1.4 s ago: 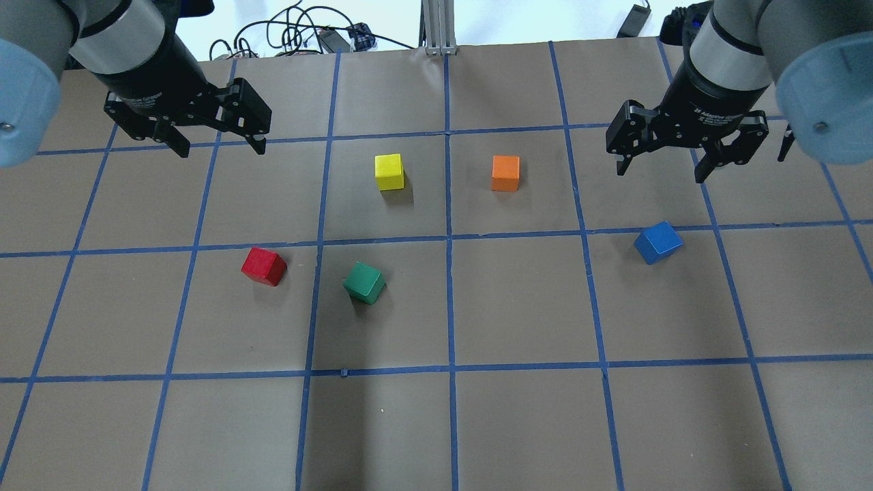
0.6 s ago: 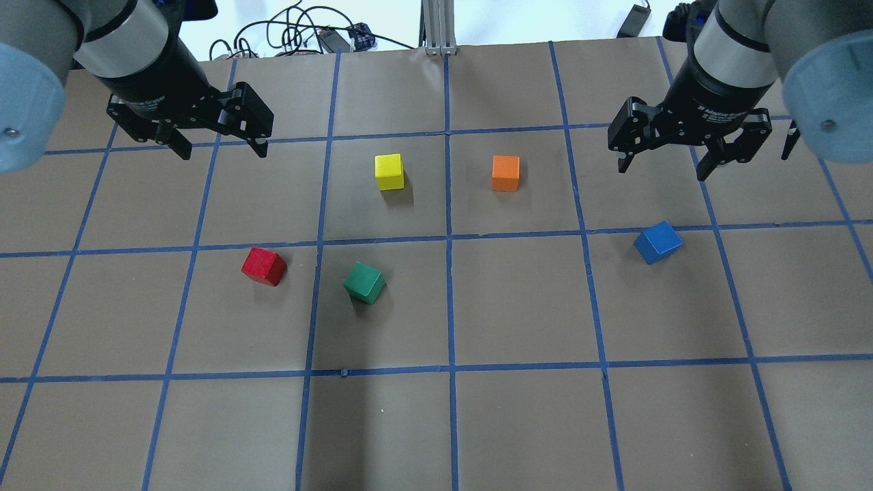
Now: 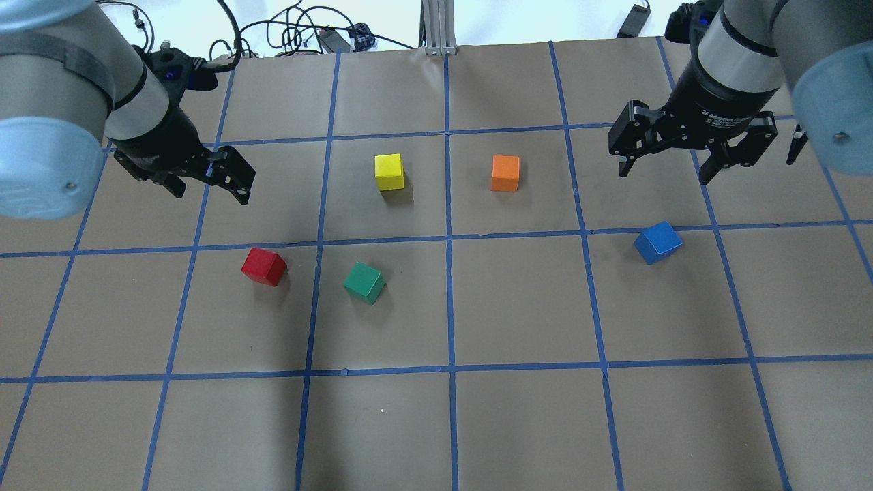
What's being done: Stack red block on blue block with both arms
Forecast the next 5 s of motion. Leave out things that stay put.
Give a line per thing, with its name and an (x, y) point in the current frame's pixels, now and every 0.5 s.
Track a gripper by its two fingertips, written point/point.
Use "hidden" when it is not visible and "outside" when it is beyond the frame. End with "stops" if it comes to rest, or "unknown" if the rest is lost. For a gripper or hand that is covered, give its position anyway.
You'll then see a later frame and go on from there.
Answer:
red block: (263, 266) (263, 266) (263, 266) (263, 263) (264, 248) (326, 217) (391, 227) (456, 237) stops
robot's left gripper: (185, 192)/(245, 198) (213, 221)/(261, 231) (232, 244)/(274, 256) (243, 257)/(280, 268) (253, 248)/(279, 253) (325, 202)/(354, 200) (423, 208)/(452, 204) (441, 235)/(469, 232) (444, 235)/(472, 232) (428, 208)/(477, 202) (337, 166)/(392, 165)
robot's right gripper: (625, 171)/(698, 179) (627, 172)/(701, 179) (628, 173)/(702, 181) (636, 175)/(712, 180) (638, 174)/(714, 180) (638, 174)/(714, 179) (638, 174)/(714, 179) (641, 174)/(717, 179) (641, 174)/(717, 180) (638, 173)/(713, 178) (629, 173)/(701, 179)

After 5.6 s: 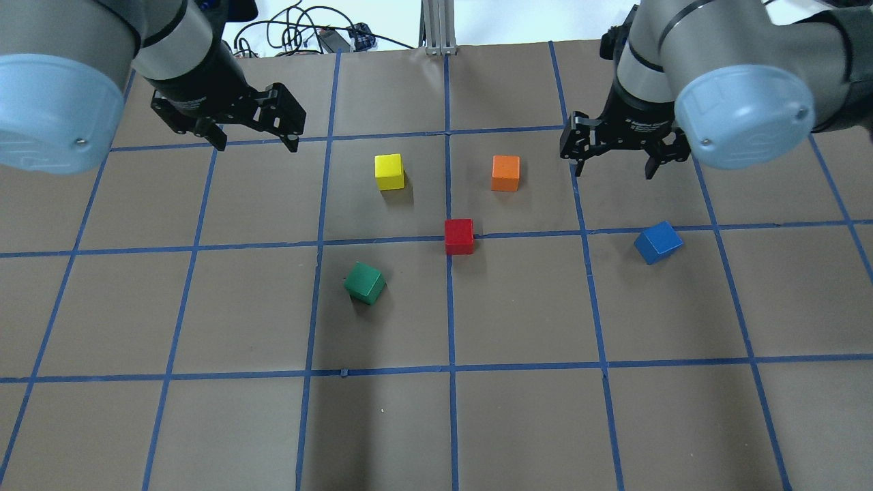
red block: (460, 237) (460, 237) (460, 237) (460, 237) (460, 237) (460, 237) (500, 223) (541, 207) (595, 201) (654, 199) (699, 201)
robot's left gripper: (226, 145)/(292, 146) (211, 147)/(280, 148) stops
robot's right gripper: (577, 172)/(642, 175) (517, 188)/(575, 189) (469, 209)/(522, 210) (445, 220)/(495, 222) (434, 230)/(482, 234) (437, 237)/(480, 240) (448, 232)/(477, 235) (507, 209)/(540, 212) (606, 207)/(643, 206) (659, 197)/(696, 194) (688, 204)/(721, 197)

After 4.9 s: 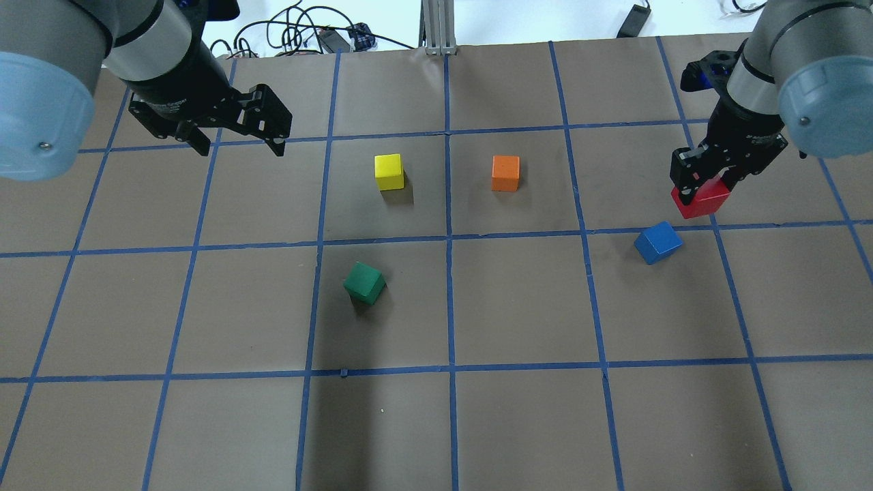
red block: (700, 196) (696, 216) (688, 222) (682, 221) (681, 218) (678, 218) (677, 222) (674, 226) stops
robot's right gripper: (685, 200)/(719, 193) (684, 222)/(716, 215) (673, 225)/(704, 219) (669, 225)/(699, 218) (669, 222)/(698, 215) (666, 221)/(696, 215) (664, 225)/(694, 219) (663, 227)/(693, 221) (662, 233)/(691, 227) (656, 234)/(699, 224) (664, 212)/(715, 201)

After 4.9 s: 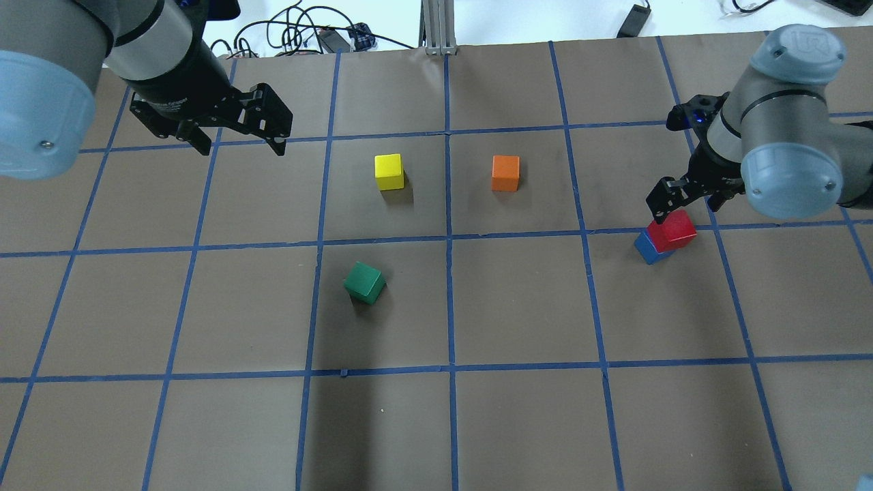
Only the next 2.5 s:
robot's right gripper: (660, 219)/(710, 208) (687, 187)/(748, 179) (691, 181)/(766, 185) (641, 189)/(716, 192) (630, 190)/(705, 194) (626, 192)/(701, 196)

